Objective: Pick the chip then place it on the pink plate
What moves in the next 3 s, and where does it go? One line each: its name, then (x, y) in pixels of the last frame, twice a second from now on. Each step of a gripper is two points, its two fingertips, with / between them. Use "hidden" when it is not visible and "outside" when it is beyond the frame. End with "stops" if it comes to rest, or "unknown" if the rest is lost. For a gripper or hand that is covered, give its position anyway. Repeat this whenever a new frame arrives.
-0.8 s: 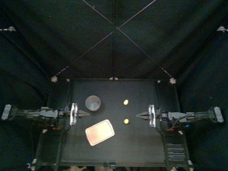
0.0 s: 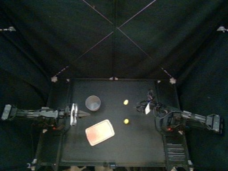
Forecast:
right gripper: (134, 108)/(134, 107) (131, 104)/(130, 103) (127, 100)/(126, 99) (127, 100)/(124, 99) (127, 101)/(123, 100) (126, 104)/(123, 102) (125, 105)/(124, 103)

